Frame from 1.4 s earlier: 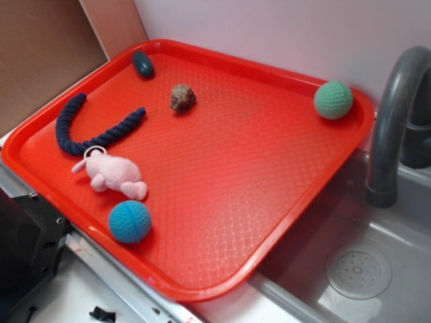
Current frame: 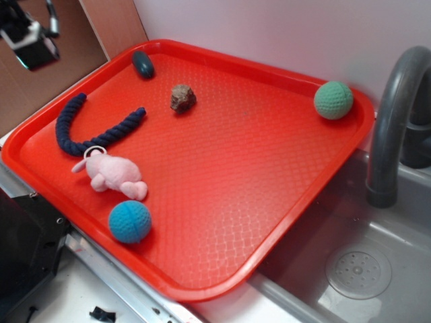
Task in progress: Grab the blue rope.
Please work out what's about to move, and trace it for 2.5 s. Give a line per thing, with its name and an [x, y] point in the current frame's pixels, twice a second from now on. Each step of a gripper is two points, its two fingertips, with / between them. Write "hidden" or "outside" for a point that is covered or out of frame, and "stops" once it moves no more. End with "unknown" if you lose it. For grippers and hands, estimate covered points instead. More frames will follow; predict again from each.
robot's right gripper: outside/[44, 60] [25, 124]/[72, 101] [43, 149]/[85, 126] [52, 145]/[91, 124] [61, 145]/[82, 134] [61, 141]/[79, 136]

